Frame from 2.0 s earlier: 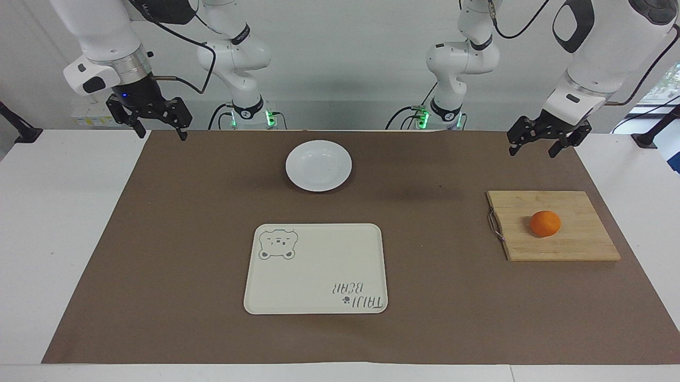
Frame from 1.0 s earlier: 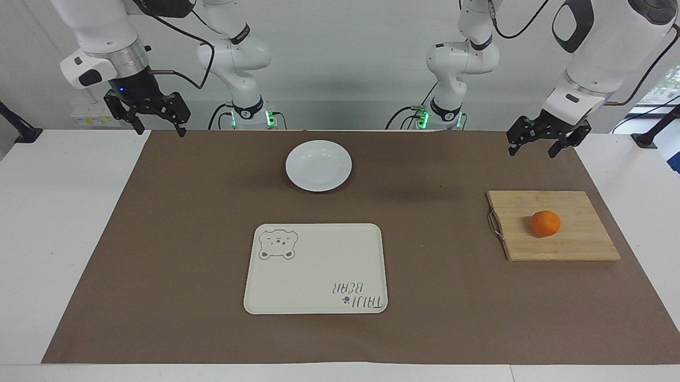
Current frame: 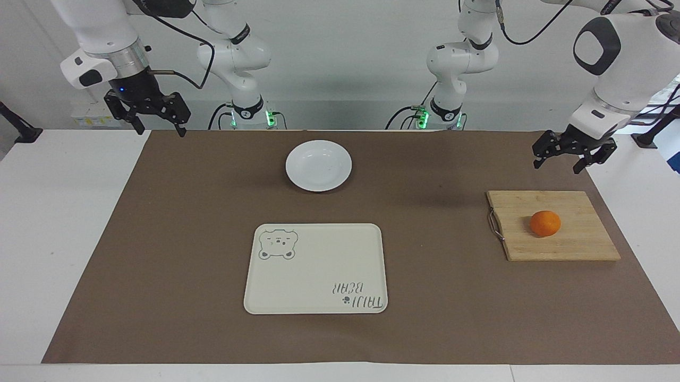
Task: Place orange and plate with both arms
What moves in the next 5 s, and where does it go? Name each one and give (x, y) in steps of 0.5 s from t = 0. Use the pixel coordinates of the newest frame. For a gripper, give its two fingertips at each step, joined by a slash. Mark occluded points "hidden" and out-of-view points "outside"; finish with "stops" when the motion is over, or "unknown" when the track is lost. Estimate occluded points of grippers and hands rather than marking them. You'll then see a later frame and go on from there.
orange: (545, 224) (545, 224) (545, 224) (545, 224) (545, 224) (545, 224) (554, 217) (565, 198) (543, 180) (480, 178) (425, 159)
robot's left gripper: (538, 165)/(575, 170) (550, 177)/(585, 181) (541, 202)/(573, 205) (536, 217)/(566, 219) (529, 221)/(558, 223) (530, 223)/(553, 225) (536, 216)/(559, 218) (552, 194)/(577, 195) (526, 181)/(553, 181) (463, 178)/(490, 179) (411, 157)/(437, 161)

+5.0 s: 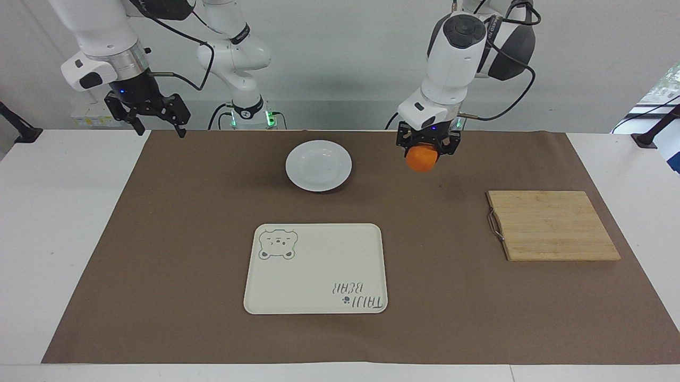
orange: (422, 158) (373, 159) (340, 165) (332, 161) (326, 160) stops
robot's left gripper: (408, 156)/(435, 160) (361, 156)/(385, 162) (327, 164)/(349, 169) (320, 160)/(341, 165) (313, 161)/(333, 165) (311, 164)/(332, 166) (320, 167)/(346, 168) (368, 185)/(398, 184) (436, 191)/(467, 190) (490, 182)/(523, 183) (507, 164)/(542, 165)
robot's right gripper: (143, 132)/(181, 135) (143, 132)/(182, 135) (143, 132)/(182, 135) (143, 132)/(182, 135) (143, 132)/(182, 135) (143, 132)/(182, 135) (153, 135)/(189, 135) (184, 153)/(213, 147) (215, 172)/(241, 158) (260, 180)/(280, 166) (274, 182)/(290, 167)

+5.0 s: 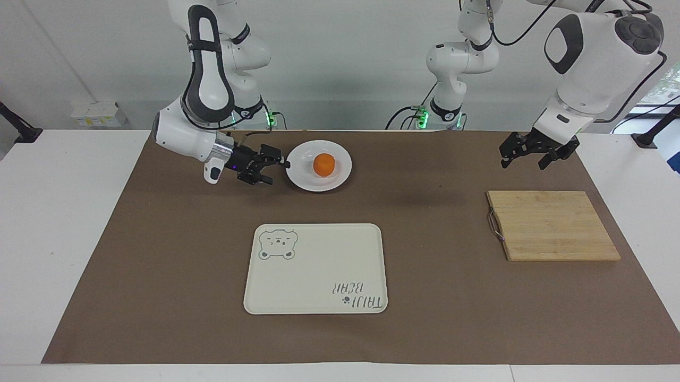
orange: (324, 164) (324, 164) (324, 164) (324, 164) (326, 164) (326, 169) (333, 164) (336, 175) (336, 200) (339, 234) (337, 261)
white plate: (319, 166) (319, 166) (319, 166) (319, 166) (321, 166) (324, 164) (323, 168) (319, 183) (317, 207) (319, 236) (321, 254)
robot's right gripper: (273, 182)/(289, 167) (281, 182)/(294, 168) (284, 177)/(296, 164) (292, 171)/(303, 159) (297, 170)/(305, 162) (301, 167)/(302, 167) (299, 171)/(300, 170) (291, 185)/(292, 184) (288, 208)/(289, 207) (290, 235)/(290, 234) (292, 254)/(292, 253)

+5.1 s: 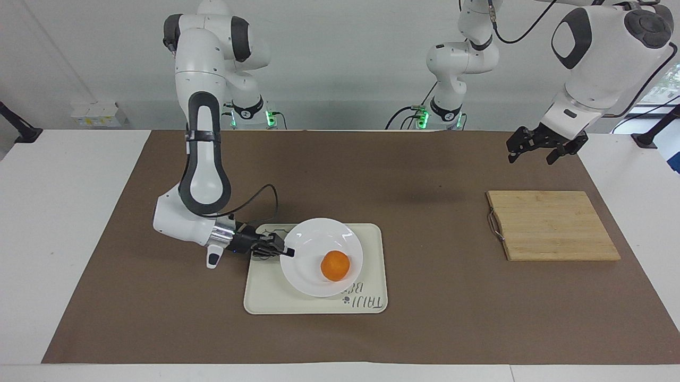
robot's right gripper: (292, 254)/(293, 254) (293, 257)/(294, 256) (285, 259)/(296, 253) (260, 253)/(278, 246) (218, 233)/(243, 232) (185, 205)/(216, 207) (150, 175)/(184, 178) (137, 166)/(171, 170) (132, 142)/(167, 145) (137, 123)/(175, 125) (131, 123)/(170, 125)

